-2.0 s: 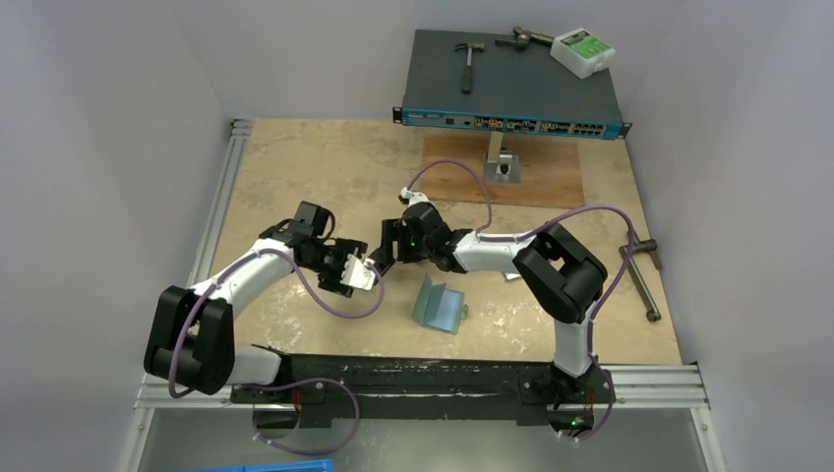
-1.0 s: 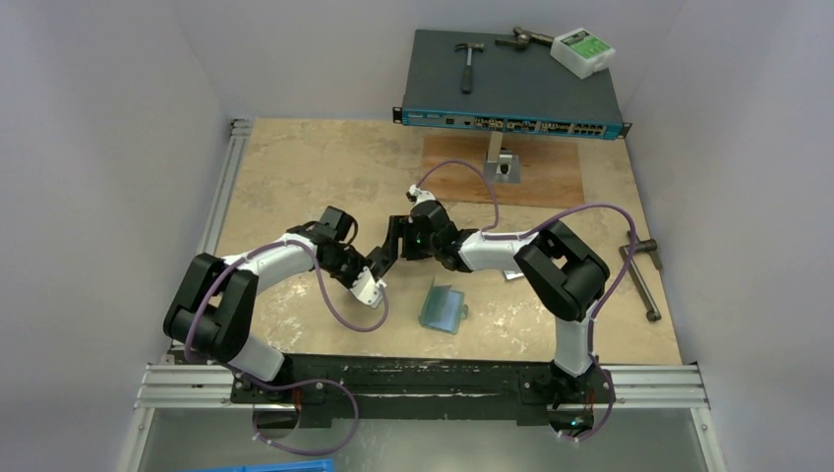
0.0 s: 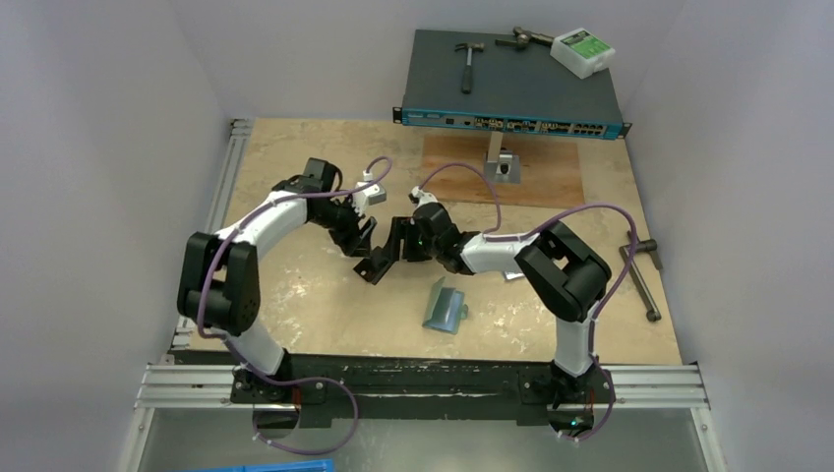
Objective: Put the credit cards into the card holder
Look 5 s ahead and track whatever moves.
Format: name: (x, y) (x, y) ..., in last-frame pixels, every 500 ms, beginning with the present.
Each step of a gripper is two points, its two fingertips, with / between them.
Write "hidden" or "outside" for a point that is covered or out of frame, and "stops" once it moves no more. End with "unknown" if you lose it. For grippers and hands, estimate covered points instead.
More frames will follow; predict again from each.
robot's left gripper: (362, 238)/(372, 255) (366, 256)/(378, 265) (364, 253)/(376, 261) (364, 256)/(376, 260) (367, 264)/(379, 265) stops
robot's right gripper: (384, 252)/(404, 251) (389, 258)/(407, 260) (384, 265)/(400, 269) (376, 266)/(394, 272) (377, 266)/(392, 275) (380, 267)/(394, 275) (387, 271)/(399, 278) (396, 269)/(411, 275) (374, 251)/(388, 257) (376, 257)/(388, 262) (380, 261)/(385, 263)

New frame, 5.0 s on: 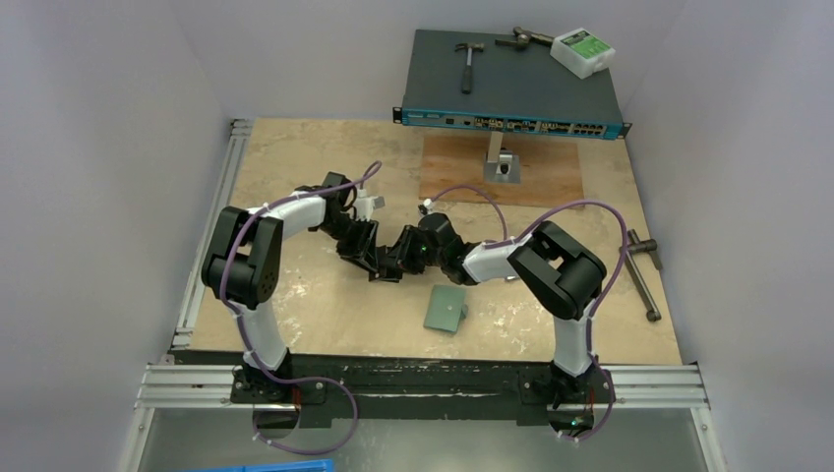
green card holder with blue lining: (446, 309) (446, 309) (446, 309) (446, 309) (446, 309) (446, 309) (446, 309) (445, 308) (439, 308) (429, 308) (422, 304)
black credit card: (387, 263) (388, 263) (398, 258) (430, 276) (463, 298) (473, 323) (471, 336) (466, 331) (451, 323) (435, 316) (429, 307)
robot's left gripper: (371, 268)/(378, 269) (364, 264)/(374, 265) (332, 245)/(350, 252) (309, 247)/(337, 259) (364, 256)/(389, 279) (401, 268)/(428, 286) (418, 288)/(439, 301) (421, 297)/(442, 311) (429, 290)/(447, 306) (417, 285)/(435, 295) (410, 293)/(424, 300)
robot's right gripper: (381, 261)/(385, 263) (383, 262)/(383, 262) (389, 248)/(390, 248) (444, 279)/(445, 280) (468, 296)/(469, 296) (479, 324)/(481, 325) (476, 338)/(477, 339) (469, 332)/(470, 333) (456, 320)/(456, 320) (435, 312)/(436, 313) (428, 305)/(429, 305)

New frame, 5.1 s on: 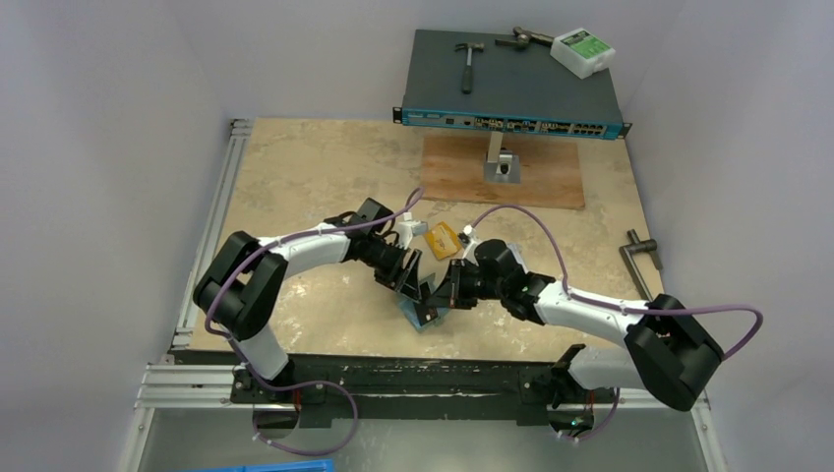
black credit card: (427, 304) (430, 297) (443, 327) (432, 313) (426, 305) (437, 311) (450, 330) stops
robot's left gripper: (409, 294)/(420, 300) (404, 294)/(410, 296) (404, 295)/(409, 296) (404, 292)/(417, 295) (406, 295)/(415, 297) (401, 293)/(403, 293) stops
robot's right gripper: (427, 302)/(428, 302) (434, 296)/(435, 296) (447, 326)/(447, 326) (436, 314)/(436, 314) (428, 302)/(429, 303) (437, 306)/(438, 306) (454, 329)/(455, 329) (453, 330)/(454, 330) stops

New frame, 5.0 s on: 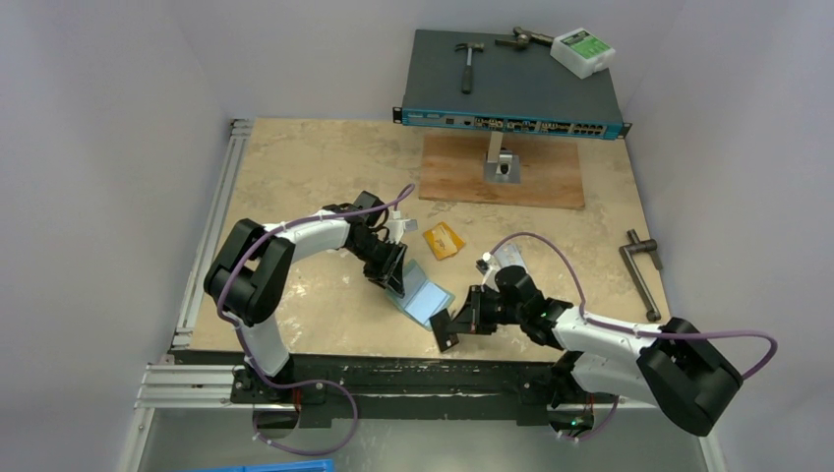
black credit card: (443, 330) (438, 325) (435, 317) (425, 305) (421, 303) (421, 303) (432, 300) (430, 300) (434, 306) (438, 300) (441, 294)
robot's left gripper: (399, 294)/(404, 295) (399, 294)/(405, 295) (402, 296)/(405, 297) (400, 296)/(413, 298) (401, 292)/(412, 292) (403, 292)/(405, 292) (404, 301)/(408, 300) (405, 297)/(412, 295) (403, 275)/(408, 274) (401, 286)/(405, 287) (413, 291)/(417, 290)
robot's right gripper: (447, 328)/(448, 328) (442, 322)/(443, 323) (438, 314)/(439, 314) (426, 301)/(427, 301) (421, 300)/(422, 300) (425, 303)/(426, 303) (435, 299)/(436, 300) (434, 298)/(435, 299) (438, 304)/(439, 305) (440, 305)/(441, 305) (445, 290)/(446, 290)

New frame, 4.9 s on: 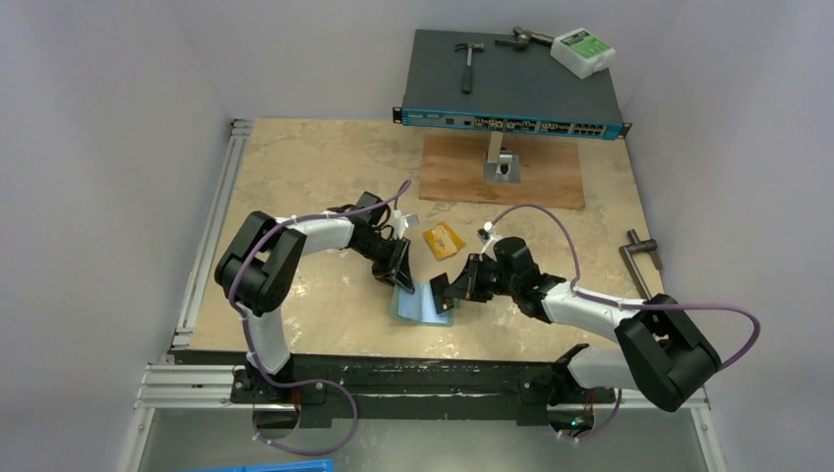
green card holder with blue lining: (422, 303) (423, 303) (420, 303) (401, 311) (404, 310) (405, 309) (406, 309) (408, 307) stops
black credit card: (442, 293) (436, 297) (427, 302) (415, 313) (418, 313) (418, 308) (418, 308) (417, 305) stops
robot's left gripper: (412, 291)/(415, 290) (406, 291)/(413, 291) (394, 292)/(405, 295) (380, 262)/(386, 275) (372, 294)/(367, 313) (388, 304)/(377, 323) (388, 318)/(376, 331) (385, 322)/(372, 334) (381, 326)/(373, 333) (378, 325)/(376, 328) (388, 310)/(386, 312)
robot's right gripper: (445, 292)/(446, 292) (441, 291)/(441, 291) (426, 303)/(427, 303) (419, 311)/(420, 311) (418, 308)/(419, 308) (421, 307)/(422, 307) (421, 307)/(422, 307) (419, 301)/(420, 301) stops

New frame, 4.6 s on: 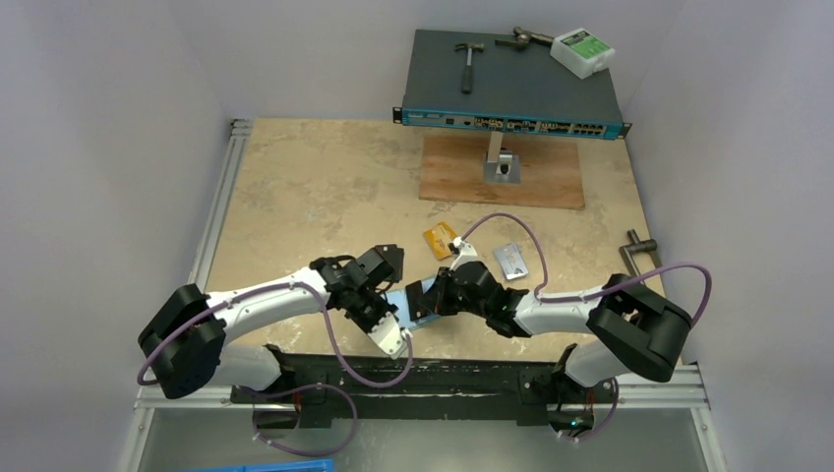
robot's right gripper: (419, 300)/(420, 300) (420, 300)/(421, 300) (422, 300)/(423, 300) (420, 299)/(421, 299) (422, 303)/(423, 303) (419, 303)/(420, 303) (421, 305)/(422, 305) (419, 307)/(420, 307) (414, 306)/(415, 306) (408, 309)/(421, 308) (403, 313)/(419, 309)

